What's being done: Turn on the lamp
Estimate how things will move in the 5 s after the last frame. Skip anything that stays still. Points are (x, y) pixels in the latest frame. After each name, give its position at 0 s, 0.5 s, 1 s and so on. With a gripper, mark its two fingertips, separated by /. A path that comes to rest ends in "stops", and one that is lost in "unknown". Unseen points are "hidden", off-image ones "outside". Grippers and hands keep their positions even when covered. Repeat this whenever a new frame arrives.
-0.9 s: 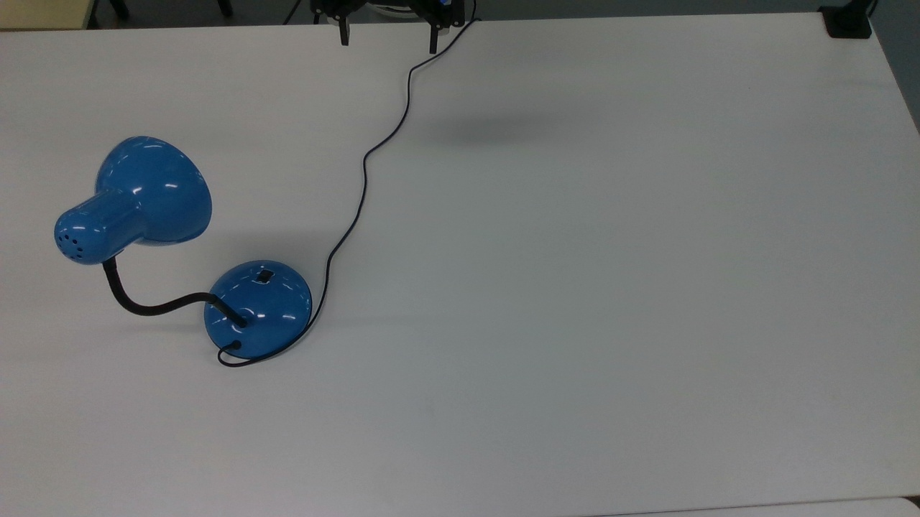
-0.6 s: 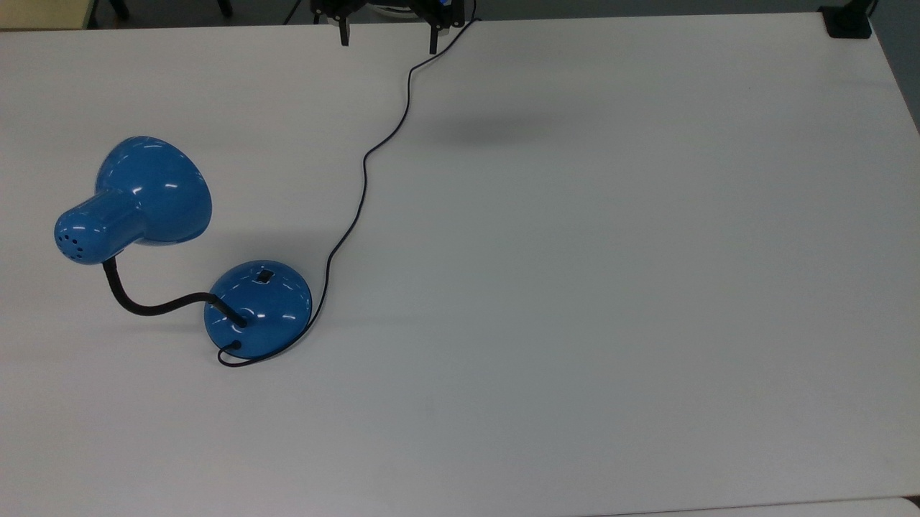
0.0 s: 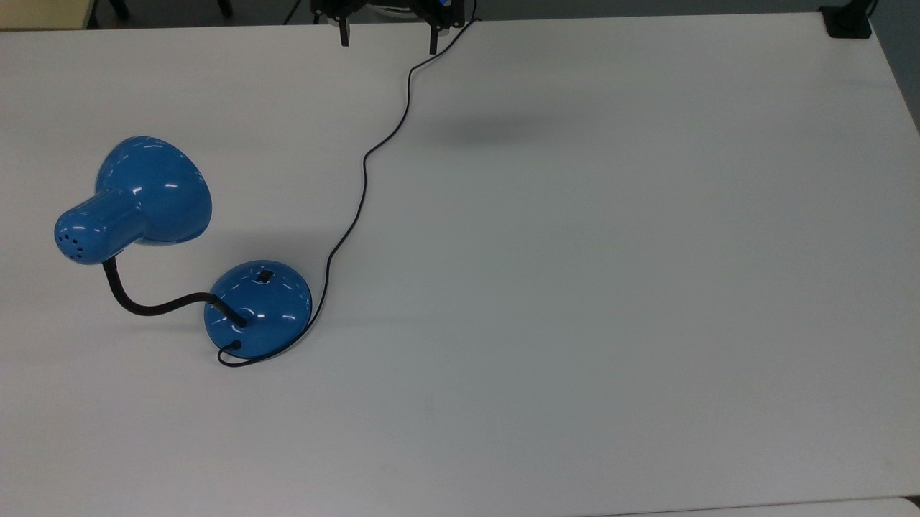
gripper: (349, 39)/(428, 45) (350, 40)/(428, 46) (365, 48)/(413, 51) (389, 52)/(390, 52) (389, 53)/(389, 53) (389, 58)/(390, 58) (381, 85)/(381, 85) (362, 127)/(362, 127) (335, 184)/(335, 184) (290, 242)/(290, 242) (275, 266)/(275, 267)

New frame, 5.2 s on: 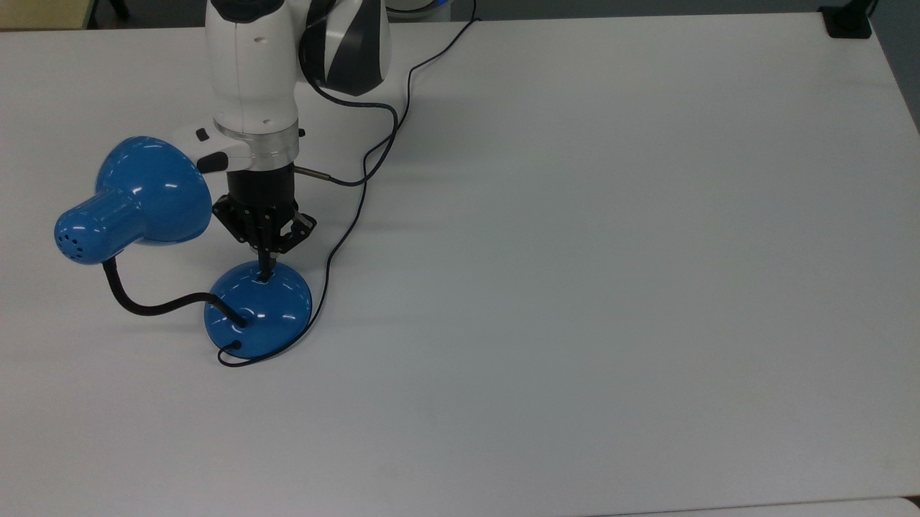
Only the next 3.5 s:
gripper: (268, 268)/(269, 268) (261, 277)/(262, 277) (262, 279)/(262, 279) (260, 283)/(260, 283) (257, 282)/(258, 282) (339, 220)/(340, 220) (374, 151)/(376, 151) (354, 87)/(398, 92)

